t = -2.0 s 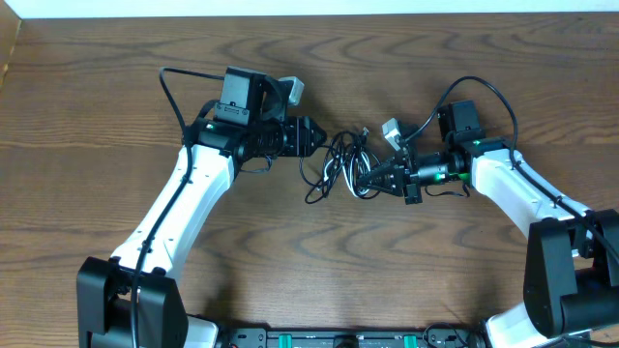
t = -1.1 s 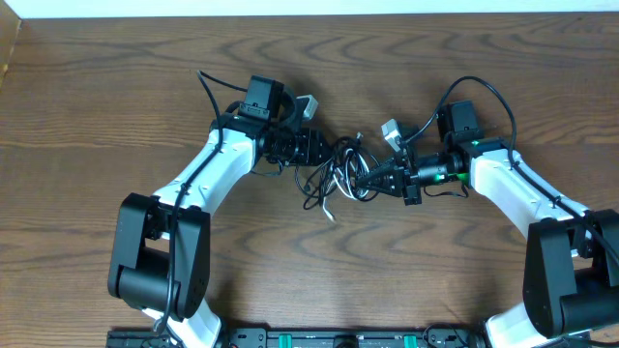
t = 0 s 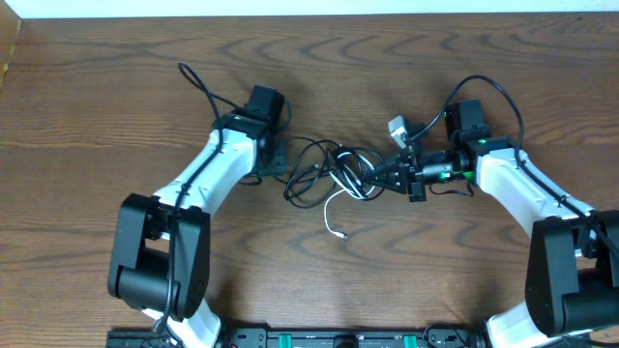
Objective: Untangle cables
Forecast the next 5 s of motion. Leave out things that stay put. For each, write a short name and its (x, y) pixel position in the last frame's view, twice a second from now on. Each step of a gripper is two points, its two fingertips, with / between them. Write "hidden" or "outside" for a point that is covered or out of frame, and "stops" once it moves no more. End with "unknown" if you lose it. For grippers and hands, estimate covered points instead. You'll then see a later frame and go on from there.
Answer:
white cable: (348, 188) (361, 183) (360, 195) (358, 195) (349, 195) (341, 195) (334, 195) (336, 195) stops
long black cable: (319, 172) (321, 175) (319, 179) (318, 178) (313, 175) (307, 171) (305, 168) (315, 168) (326, 168) (332, 168) (332, 168)
coiled black cable: (346, 172) (359, 171) (354, 182) (352, 182) (343, 183) (334, 185) (328, 186) (331, 185) (335, 185) stops
robot's left gripper: (254, 167)/(273, 166) (200, 170)/(219, 163) (210, 158)/(228, 150) (214, 153)/(232, 145) (215, 152)/(232, 144) (215, 152)/(232, 144) (215, 152)/(232, 144) (215, 152)/(232, 144) (215, 152)/(232, 144) (218, 152)/(235, 144) (219, 152)/(237, 144)
robot's right gripper: (364, 178)/(364, 178) (384, 166)/(384, 166) (385, 170)/(393, 159) (341, 177)/(349, 175) (297, 198)/(310, 192) (321, 158)/(341, 152) (334, 176)/(348, 176) (337, 155)/(337, 155) (332, 80)/(332, 80) (355, 132)/(379, 124) (363, 166)/(387, 163)

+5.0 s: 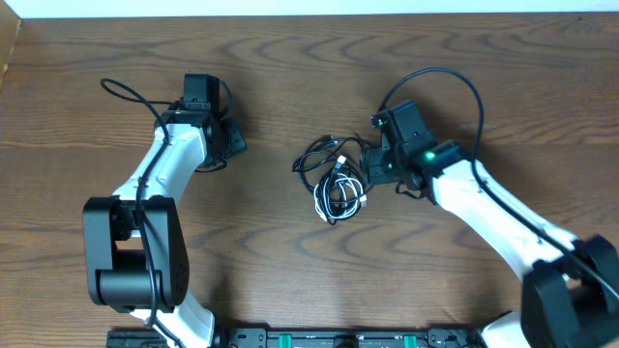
white cable: (339, 194) (339, 195) (354, 183) (355, 167) (352, 152) stops
long black cable: (332, 168) (329, 167) (375, 155) (385, 137) (389, 119) (395, 130) (397, 139) (399, 141) (399, 147) (404, 156) (406, 160)
coiled black cable: (338, 185) (338, 186) (359, 173) (362, 156) (360, 139) (365, 130) stops
robot's right gripper: (363, 166)/(387, 163) (372, 180)/(372, 180) (389, 102)/(389, 102) (386, 56)/(386, 56) outside (453, 73)/(453, 73) (406, 99)/(443, 117) (380, 91)/(429, 95) (343, 108)/(351, 106) (329, 140)/(341, 137) (328, 156)/(328, 156)

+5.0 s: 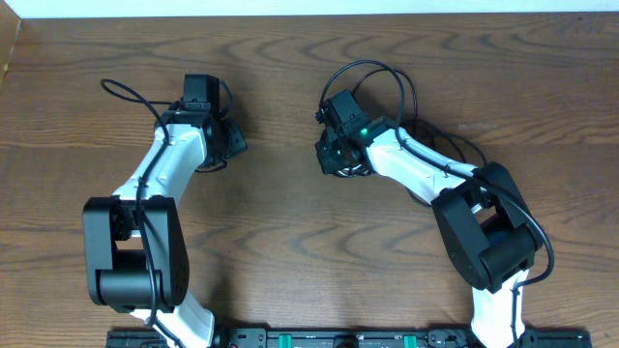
white cable: (351, 150) (351, 150) (351, 150) (350, 150) (350, 150) (349, 150) (349, 150) (349, 150) (349, 150) (349, 150) (332, 159)
robot's right gripper: (328, 156)/(328, 156) (324, 147)/(324, 147) (319, 155)/(335, 150) (322, 158)/(352, 146) (324, 163)/(354, 151) (338, 157)/(340, 156) (328, 161)/(338, 157) (322, 165)/(332, 159) (325, 162)/(332, 158) (329, 160)/(329, 160) (316, 138)/(316, 138)

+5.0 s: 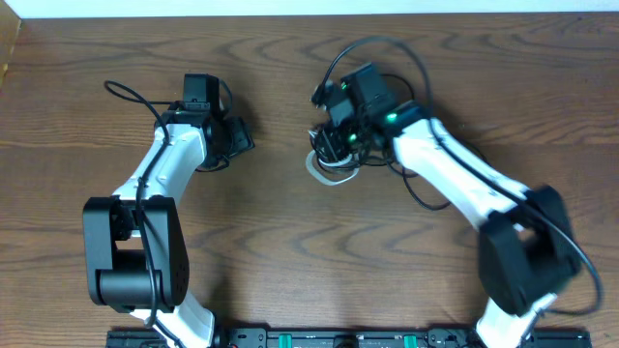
white cable: (332, 159) (316, 177) (316, 177) (316, 177) (308, 174) (315, 157) (315, 151) (307, 146) (289, 142) (287, 130) (266, 164)
long black cable: (404, 162) (401, 166) (401, 166) (401, 166) (401, 166) (399, 164) (399, 164) (395, 164) (384, 164) (354, 167) (348, 168)
coiled black cable: (356, 133) (343, 149) (343, 149) (343, 149) (343, 151) (342, 141) (343, 140) (335, 138) (315, 136) (293, 141) (293, 142)
robot's left gripper: (224, 153)/(248, 141) (280, 141)/(298, 137) (270, 146)/(290, 137) (222, 155)/(247, 139) (213, 152)/(240, 136) (247, 138)/(271, 127) (285, 132)/(294, 129) (300, 139)/(318, 135) (289, 149)/(312, 139) (256, 154)/(275, 136) (251, 148)/(268, 131)
robot's right gripper: (316, 138)/(316, 138) (332, 106)/(332, 106) (322, 134)/(340, 125) (281, 193)/(304, 174) (277, 179)/(277, 179) (299, 119)/(299, 119) (308, 112)/(308, 112) (297, 115)/(297, 115) (273, 101)/(273, 101) (326, 72)/(326, 72) (414, 48)/(414, 48)

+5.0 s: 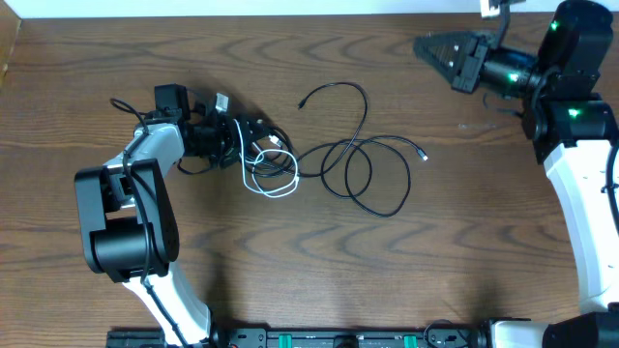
white cable: (266, 164) (272, 155) (272, 155) (271, 153) (278, 130) (289, 112) (292, 113) (294, 114) (297, 114) (290, 115) (300, 106)
coiled black cable: (293, 142) (296, 142) (296, 142) (296, 142) (299, 137) (304, 128) (306, 125) (306, 126) (308, 129) (300, 129) (297, 129)
robot's left gripper: (251, 148)/(268, 131) (258, 146)/(274, 131) (260, 146)/(276, 132) (260, 146)/(275, 131) (260, 147)/(276, 131) (263, 143)/(271, 136) (256, 146)/(262, 139) (267, 148)/(275, 141) (272, 150)/(273, 149) (249, 151)/(250, 150) (234, 155)/(235, 154)
robot's right gripper: (414, 48)/(414, 48) (341, 106)/(358, 100) (263, 156)/(279, 143) (239, 164)/(241, 162) (246, 116)/(246, 116) (290, 84)/(290, 84) (292, 91)/(292, 91) (292, 94)/(292, 94) (292, 94)/(292, 94) (296, 86)/(296, 86) (328, 79)/(328, 79)

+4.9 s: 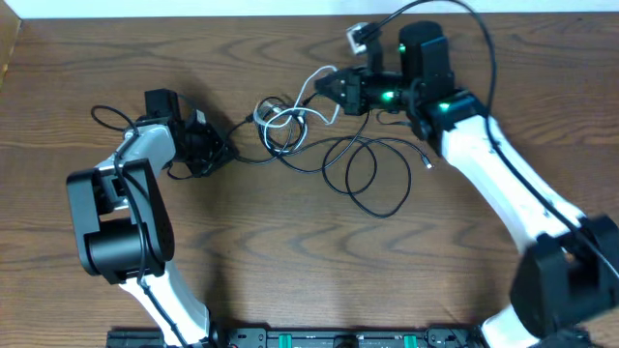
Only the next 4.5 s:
white cable: (295, 110) (322, 90) (369, 98) (424, 101) (464, 104) (470, 94) (488, 124) (467, 100) (503, 75) (564, 100)
robot's right gripper: (319, 84)/(319, 84) (356, 58)/(356, 58) (378, 52)/(378, 52) (455, 63)/(455, 63) (529, 66)/(529, 66) (525, 59)/(525, 59) (551, 42)/(551, 42) (512, 19)/(512, 19) (587, 4)/(587, 4) outside

